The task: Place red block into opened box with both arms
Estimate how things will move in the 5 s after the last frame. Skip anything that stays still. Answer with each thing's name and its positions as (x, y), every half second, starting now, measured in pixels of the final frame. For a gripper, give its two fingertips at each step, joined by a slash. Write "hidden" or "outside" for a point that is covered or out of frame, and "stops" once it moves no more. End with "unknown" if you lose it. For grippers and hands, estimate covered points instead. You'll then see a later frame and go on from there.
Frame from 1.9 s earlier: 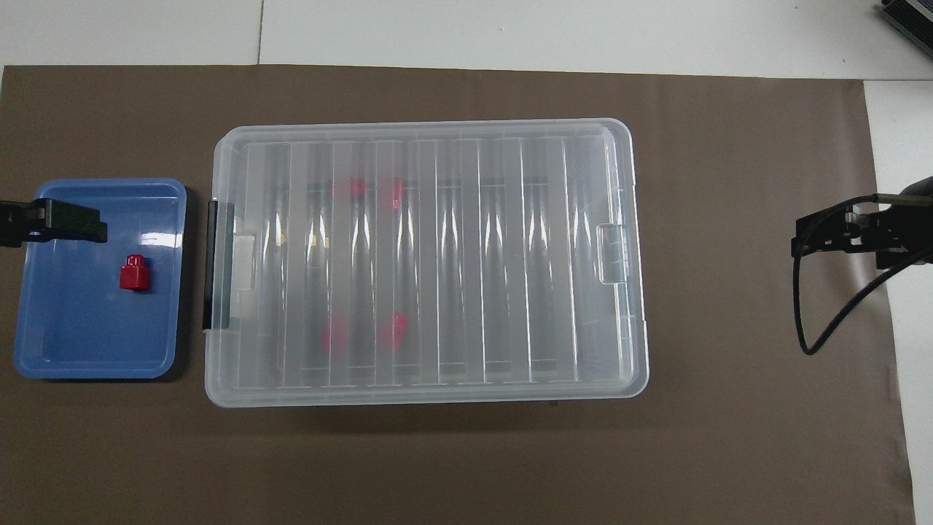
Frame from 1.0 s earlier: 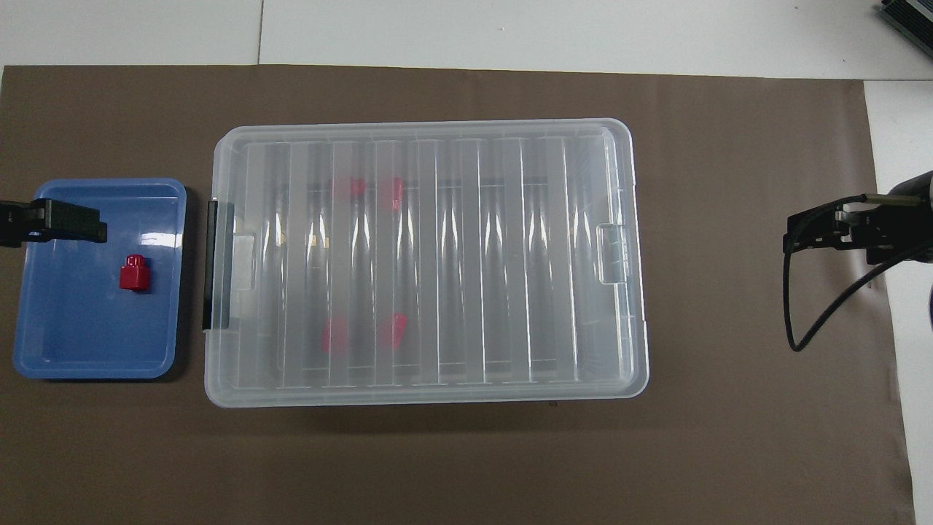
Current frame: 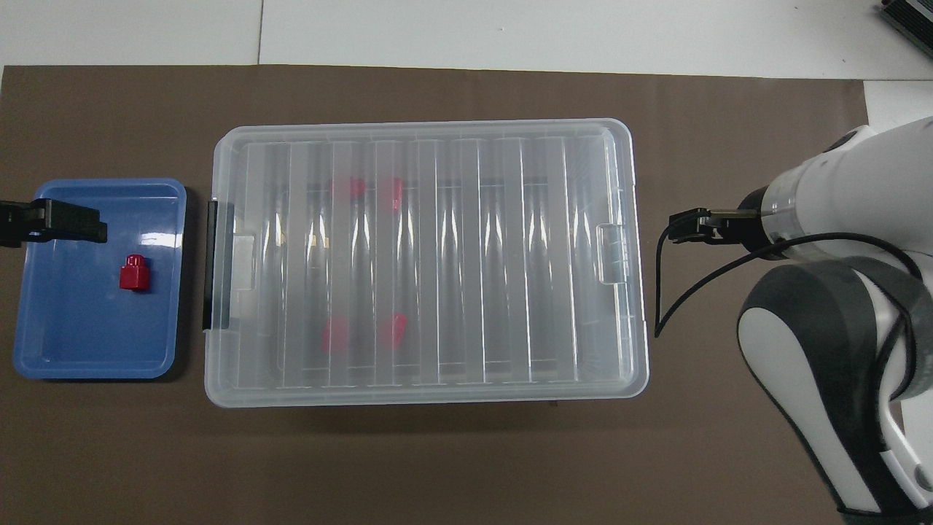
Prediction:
clear ribbed plastic lid: (427, 262) (427, 262) (427, 262) (434, 262) (488, 261) (537, 261) (573, 260) (588, 260) stops
robot's left gripper: (96, 231)/(15, 237) (96, 231)/(15, 237) (96, 231)/(15, 237) (96, 231)/(15, 237) (96, 231)/(15, 237) (96, 231)/(15, 237) (88, 238)/(7, 246) (95, 263)/(17, 271) (70, 264)/outside (85, 277)/(20, 277) (115, 295)/(56, 300)
robot's right gripper: (738, 240)/(672, 235) (690, 236)/(627, 236) (679, 243)/(619, 243) (694, 252)/(634, 250) (749, 259)/(689, 257) (803, 259)/(744, 260) (830, 262)/(770, 262) (844, 265)/(784, 263) (848, 264)/(788, 262) (847, 253)/(783, 253) (826, 247)/(755, 240)

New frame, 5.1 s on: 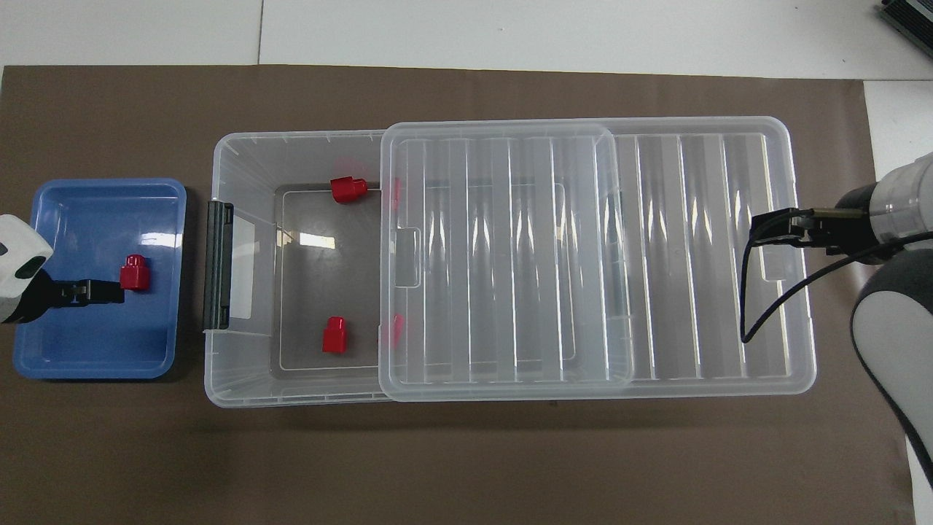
small red block: (134, 273) (134, 273) (134, 273) (134, 273) (133, 271) (127, 260) (122, 232) (226, 219) (304, 234) (318, 245) (324, 251)
robot's left gripper: (115, 294)/(56, 300) (138, 276)/(81, 280) (148, 264)/(93, 268) (146, 272)/(93, 274) (148, 272)/(107, 273) (140, 262)/(121, 262) (98, 224)/(76, 228) (253, 206)/(231, 215) (327, 224)/(307, 233) (323, 241)/(304, 247) (328, 247)/(310, 252)
robot's right gripper: (827, 245)/(756, 237) (856, 240)/(777, 232) (866, 242)/(786, 233) (868, 246)/(788, 237) (869, 246)/(789, 237) (870, 247)/(791, 237) (874, 247)/(794, 237) (874, 250)/(795, 240) (873, 252)/(794, 241) (873, 252)/(794, 242) (874, 244)/(796, 232)

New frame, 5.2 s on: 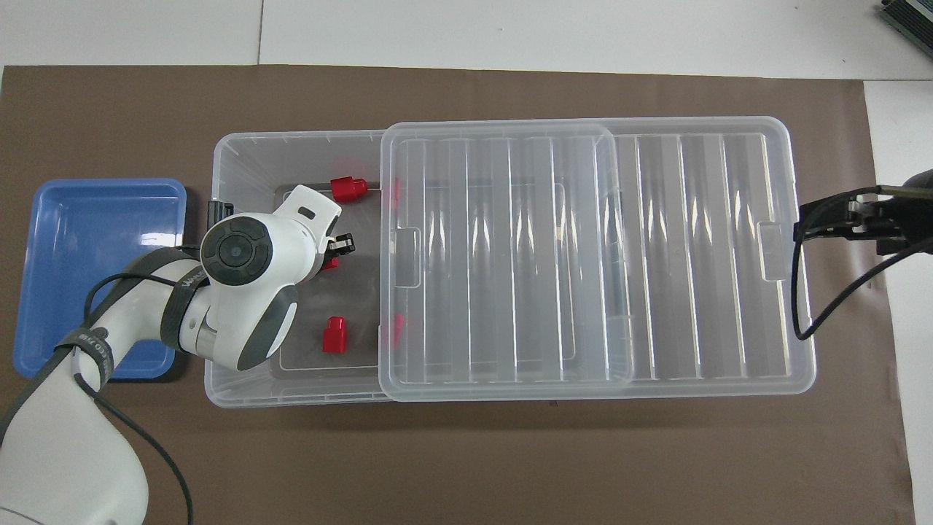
clear ribbed plastic lid: (592, 260) (592, 260) (592, 260) (592, 260) (592, 260) (592, 260) (592, 260) (592, 260) (573, 260) (539, 260) (499, 261)
robot's left gripper: (332, 248)/(314, 253) (333, 244)/(316, 250) (335, 244)/(313, 251) (345, 243)/(298, 257) (335, 239)/(284, 254) (321, 247)/(266, 263) (266, 240)/(199, 254) (102, 267)/(22, 265) (105, 259)/(25, 255) (113, 264)/(34, 259) (105, 243)/(23, 240)
robot's right gripper: (878, 245)/(800, 233) (880, 245)/(803, 234) (880, 243)/(803, 232) (865, 227)/(821, 218) (857, 219)/(844, 216) (841, 227)/(832, 225) (829, 234)/(828, 234) (819, 240)/(818, 240) (789, 246)/(789, 246) (752, 251)/(751, 251) (708, 259)/(708, 259)

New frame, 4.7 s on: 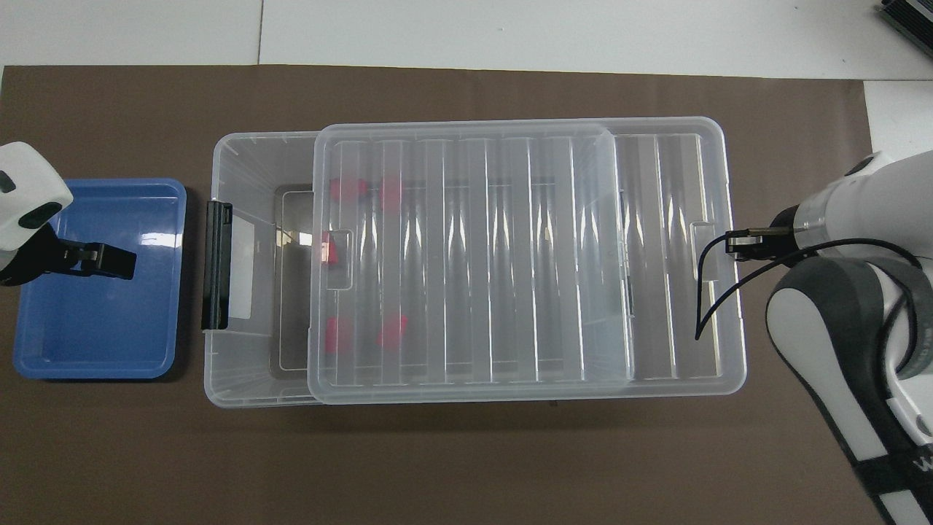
clear ribbed plastic lid: (523, 261) (480, 261) (453, 262) (436, 262) stops
robot's left gripper: (124, 266)/(47, 262) (92, 241)/(7, 238) (82, 248)/outside (111, 257)/(28, 247) (137, 254)/(57, 242) (126, 252)/(44, 240) (118, 251)/(36, 241) stops
robot's right gripper: (733, 253)/(732, 253) (697, 263)/(696, 263) (670, 271)/(670, 271) (654, 278)/(653, 278) (649, 279)/(648, 279) (668, 275)/(667, 275) (777, 250)/(733, 245) (875, 238)/(802, 226) (903, 239)/(823, 227) (875, 258)/(792, 251) (880, 259)/(797, 251)

